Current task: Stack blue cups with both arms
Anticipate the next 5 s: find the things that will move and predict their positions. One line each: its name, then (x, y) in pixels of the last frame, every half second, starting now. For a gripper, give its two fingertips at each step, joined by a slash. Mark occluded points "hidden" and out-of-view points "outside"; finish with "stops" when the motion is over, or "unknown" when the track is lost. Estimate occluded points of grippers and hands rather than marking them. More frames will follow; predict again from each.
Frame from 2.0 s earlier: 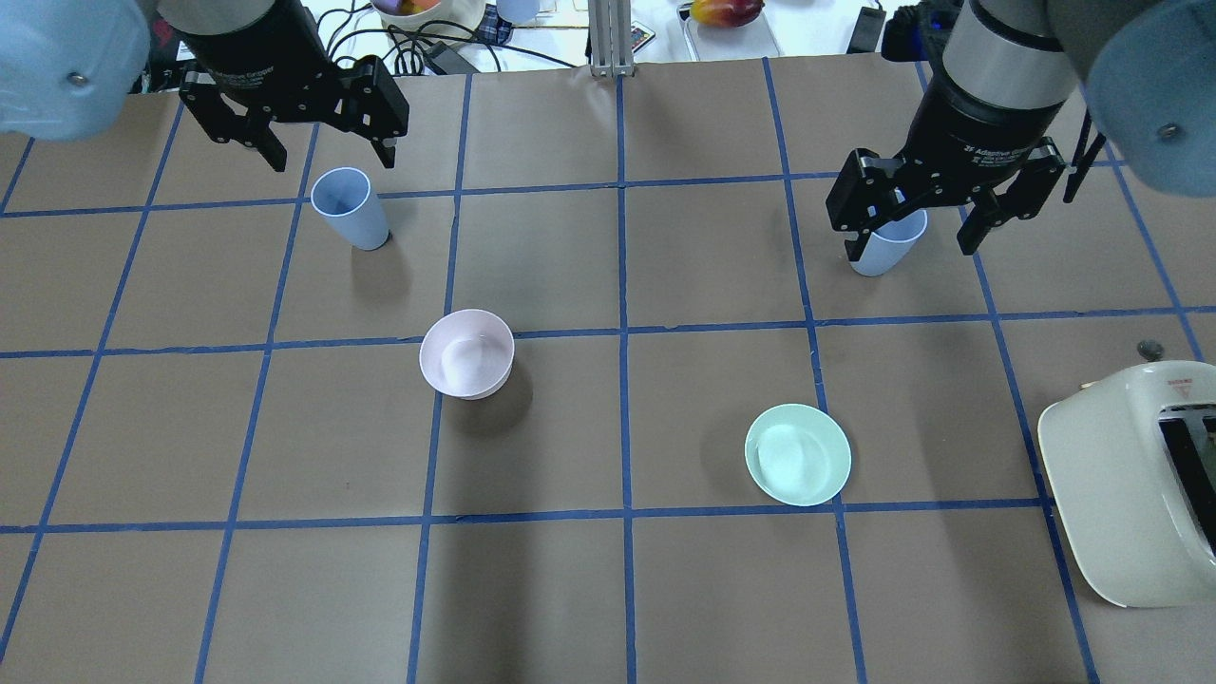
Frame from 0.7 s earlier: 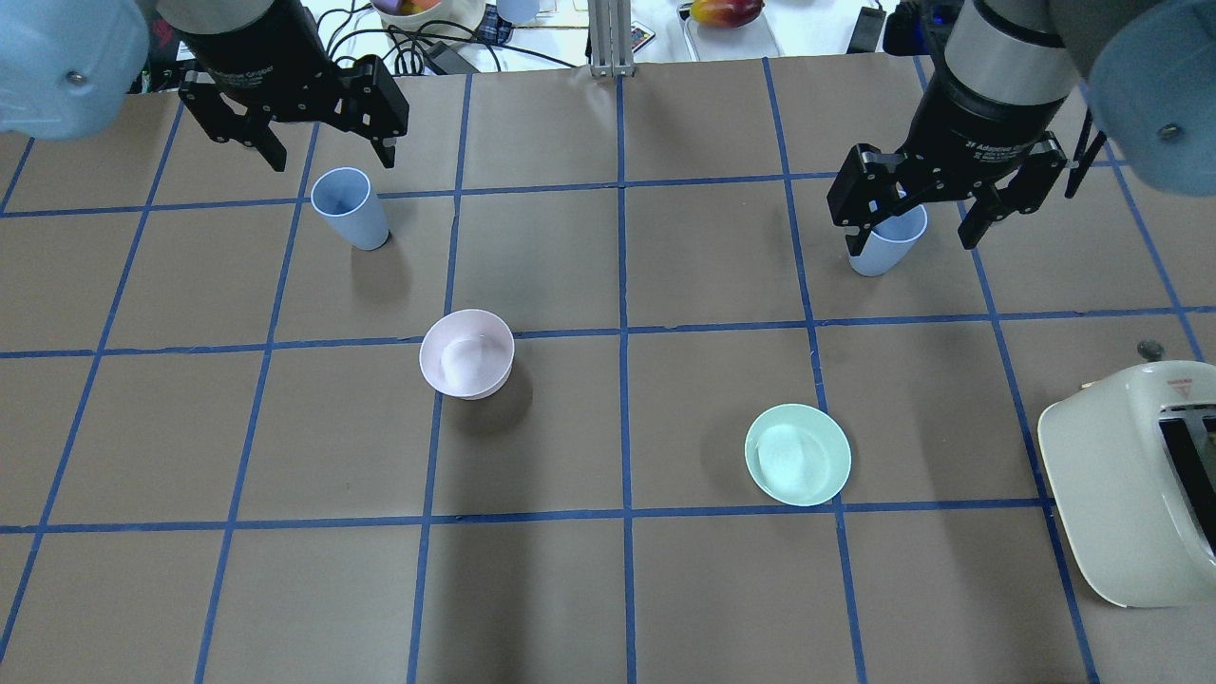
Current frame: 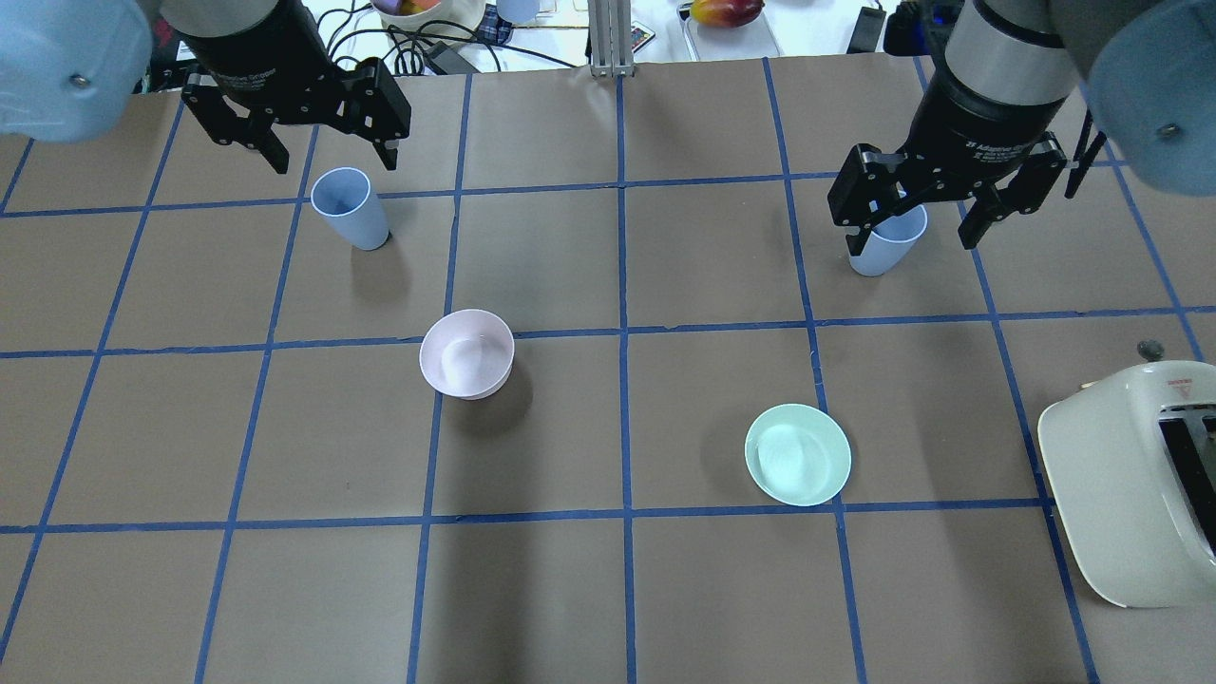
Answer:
blue cup: (352, 207) (352, 207) (352, 207) (352, 207) (352, 207) (352, 207) (368, 204) (395, 200) (464, 203) (581, 249) (625, 327)
robot's left gripper: (290, 165)/(389, 162) (293, 169)/(391, 165) (291, 169)/(387, 166) (323, 179)/(408, 175) (349, 177)/(418, 178) (344, 189)/(407, 194) (360, 198)/(395, 201) (380, 195)/(382, 195) (491, 189)/(494, 189) (633, 242)/(636, 242) (653, 319)/(656, 318)
robot's right gripper: (854, 245)/(956, 240) (853, 246)/(955, 241) (853, 247)/(954, 242) (867, 231)/(966, 226) (893, 196)/(981, 191) (875, 185)/(954, 179) (894, 161)/(967, 149) (917, 180)/(987, 166) (906, 205)/(972, 193) (899, 219)/(959, 209) (922, 223)/(927, 222)

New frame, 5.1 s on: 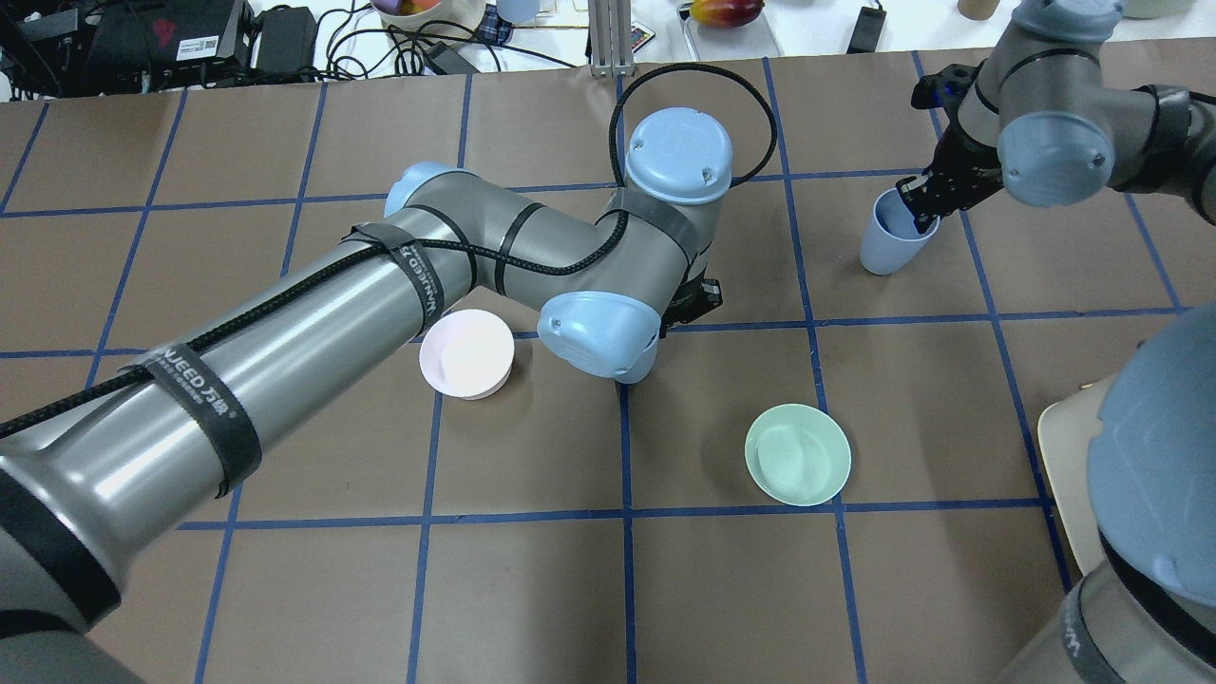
blue cup: (627, 344) (625, 394) (627, 405) stops
blue cup: (897, 230) (900, 193) (871, 181) (820, 196) (761, 222) (661, 272) (633, 307) (625, 330) (622, 346) (624, 360) (625, 375)
robot's left gripper: (653, 329)/(656, 329) (648, 382)/(652, 381) (620, 367)/(670, 361) (524, 259)/(598, 244) (388, 196)/(469, 178) (352, 169)/(446, 151) (336, 182)/(430, 167) (326, 186)/(421, 173) stops
robot's right gripper: (924, 222)/(927, 221) (930, 185)/(934, 185) (906, 169)/(910, 169) (861, 189)/(865, 188) (767, 224)/(772, 224) (702, 262)/(707, 261) (667, 301)/(672, 301) (660, 320)/(664, 320) (657, 334)/(661, 334) (662, 353)/(666, 353) (659, 353)/(667, 353)

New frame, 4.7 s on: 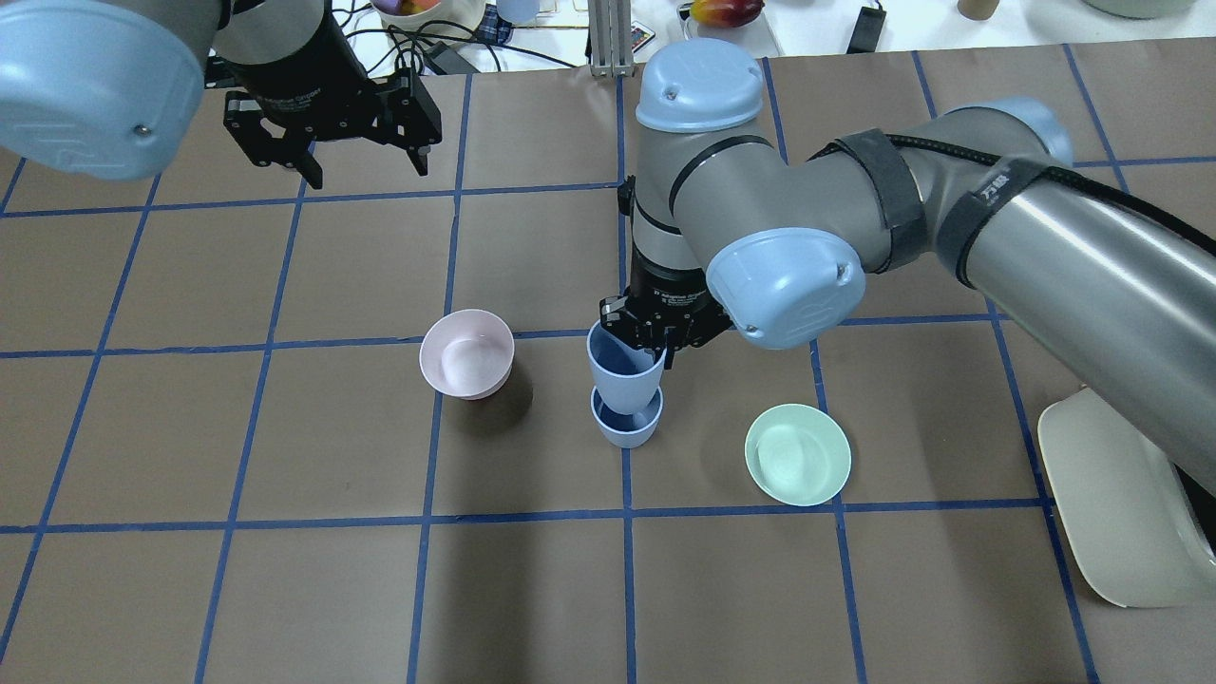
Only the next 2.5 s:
blue cup: (625, 365) (625, 380) (627, 389) stops
robot's right gripper: (662, 355)/(667, 355) (652, 350)/(674, 349) (646, 291)/(726, 289) (740, 217)/(829, 215) (831, 218)/(931, 215) (843, 236)/(946, 232)

